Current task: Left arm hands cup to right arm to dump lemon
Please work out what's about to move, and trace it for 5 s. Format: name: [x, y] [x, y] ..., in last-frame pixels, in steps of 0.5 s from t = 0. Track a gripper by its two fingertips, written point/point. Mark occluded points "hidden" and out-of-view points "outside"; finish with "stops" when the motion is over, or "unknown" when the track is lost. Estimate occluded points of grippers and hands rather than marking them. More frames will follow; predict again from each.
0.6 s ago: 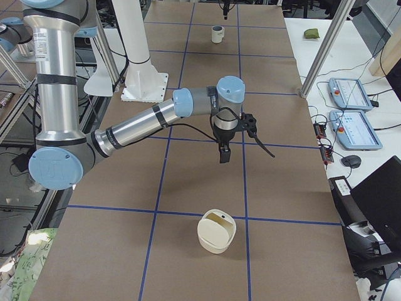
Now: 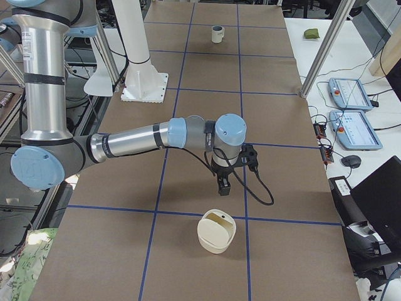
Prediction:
robot's left gripper: outside/[236, 3] outside outside outside outside outside stops
robot's right gripper: [217, 170]/[221, 192] [213, 183]/[217, 205] [215, 183]/[217, 206] [214, 188]/[215, 211] [212, 191]/[213, 214] [212, 191]/[213, 214] [213, 189]/[213, 212] [214, 189]/[215, 211] [214, 190]/[214, 212] stops

